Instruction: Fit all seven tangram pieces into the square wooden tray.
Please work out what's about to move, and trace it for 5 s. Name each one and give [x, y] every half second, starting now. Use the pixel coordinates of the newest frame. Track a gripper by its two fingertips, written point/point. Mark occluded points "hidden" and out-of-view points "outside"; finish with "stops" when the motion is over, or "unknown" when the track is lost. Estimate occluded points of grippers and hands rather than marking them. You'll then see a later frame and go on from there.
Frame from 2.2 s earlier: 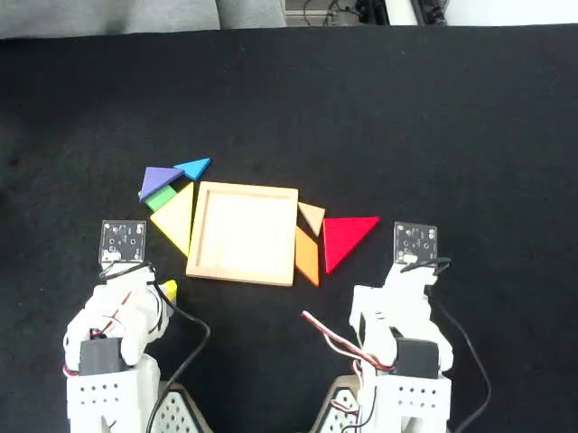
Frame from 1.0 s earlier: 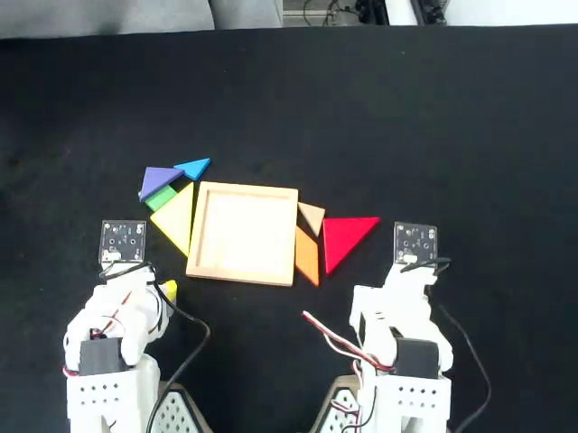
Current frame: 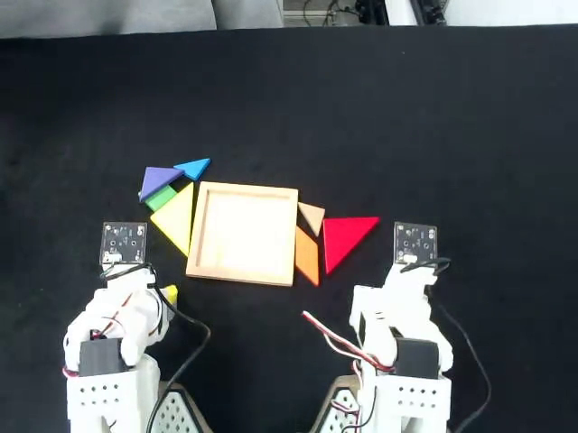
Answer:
left gripper: [126, 285]/[175, 287] [126, 285]/[175, 287] [126, 285]/[175, 287] [124, 263]/[176, 267] [123, 241]/[177, 248] [122, 219]/[178, 228] [128, 215]/[185, 223] [134, 210]/[192, 217] [138, 208]/[196, 216] [140, 211]/[195, 221] [141, 213]/[194, 225]
right gripper: [366, 290]/[406, 292] [366, 290]/[406, 292] [366, 290]/[406, 292] [353, 267]/[391, 266] [340, 244]/[376, 240] [327, 221]/[361, 214] [327, 223]/[361, 217] stops

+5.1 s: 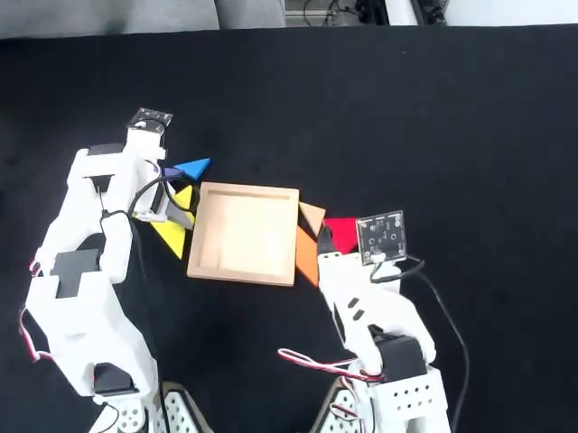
large yellow triangle: [173, 220] [173, 220] [173, 220] [173, 220] [171, 221] [170, 222] [168, 218] [178, 213] [215, 225] [232, 235] [246, 244]
left gripper: [142, 214]/[194, 226] [140, 214]/[195, 225] [138, 215]/[195, 224] [138, 216]/[195, 223] [140, 216]/[191, 224] [142, 216]/[190, 226] [141, 212]/[189, 223] [152, 204]/[199, 221] [196, 207]/[228, 243] [225, 213]/[231, 256] [248, 220]/[245, 264]
right gripper: [326, 227]/[360, 221] [326, 227]/[360, 221] [326, 227]/[360, 221] [326, 227]/[360, 221] [326, 227]/[360, 221] [326, 227]/[360, 221] [326, 227]/[360, 221] [326, 227]/[360, 221] [363, 213]/[398, 215] [382, 208]/[416, 214] [386, 205]/[421, 212]

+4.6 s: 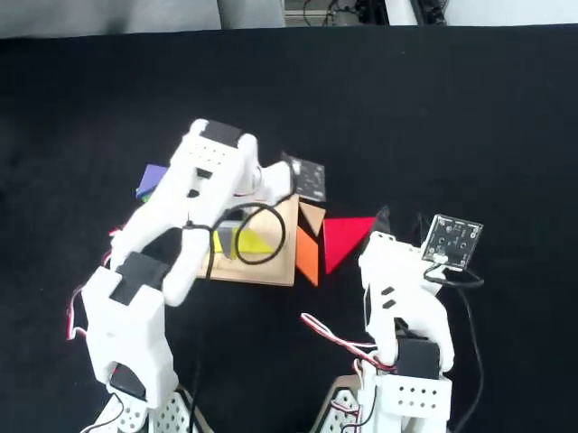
large yellow triangle: [236, 237] [248, 246] [247, 247] [244, 253] [243, 257] stops
left gripper: [231, 214]/[231, 259] [252, 222]/[248, 265] [251, 223]/[248, 266] [248, 228]/[246, 272] [245, 228]/[248, 271] [243, 223]/[253, 264] [242, 225]/[249, 264] [241, 227]/[245, 267] [234, 211]/[241, 251] [211, 175]/[235, 209] [205, 158]/[238, 184]

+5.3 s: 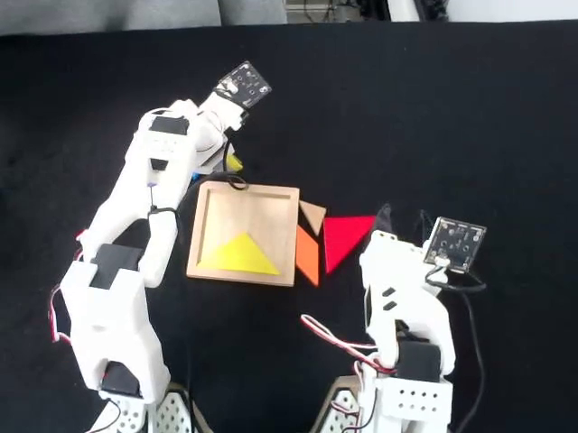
large yellow triangle: [240, 258] [243, 264] [246, 269] [249, 275] stops
square wooden tray: [245, 234] [245, 239] [246, 244] [247, 250] stops
left gripper: [202, 148]/[240, 169] [196, 157]/[232, 179] [189, 167]/[223, 190] [182, 176]/[215, 200] [155, 165]/[206, 175] [135, 202]/[200, 209] [122, 227]/[187, 224] [125, 232]/[190, 229] [132, 234]/[197, 234] stops
right gripper: [387, 205]/[422, 212] [387, 205]/[421, 212] [387, 205]/[421, 212] [387, 205]/[421, 212] [387, 205]/[421, 212] [387, 205]/[421, 212] [361, 213]/[396, 214] [352, 220]/[385, 217] [349, 225]/[380, 220] [349, 213]/[382, 208] [343, 214]/[377, 208]

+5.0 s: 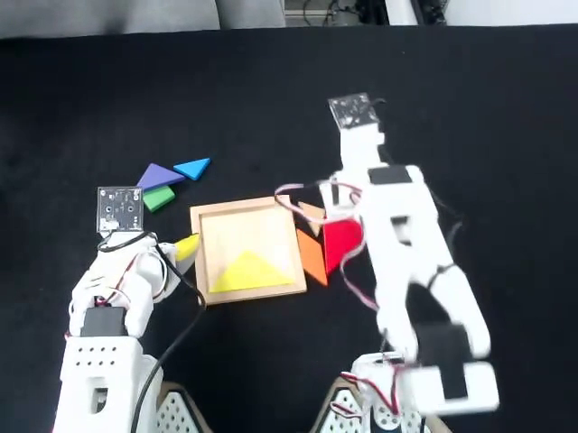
large red triangle: [344, 237] [349, 250] [355, 263] [358, 271] [358, 271] [359, 271] stops
right gripper: [343, 214]/[377, 208] [359, 227]/[392, 222] [374, 241]/[407, 235] [374, 251]/[405, 244] [350, 257]/[380, 245] [346, 259]/[376, 246] [369, 255]/[399, 243] [368, 263]/[390, 240] [361, 278]/[372, 243] [366, 286]/[372, 249] [366, 289]/[372, 250]

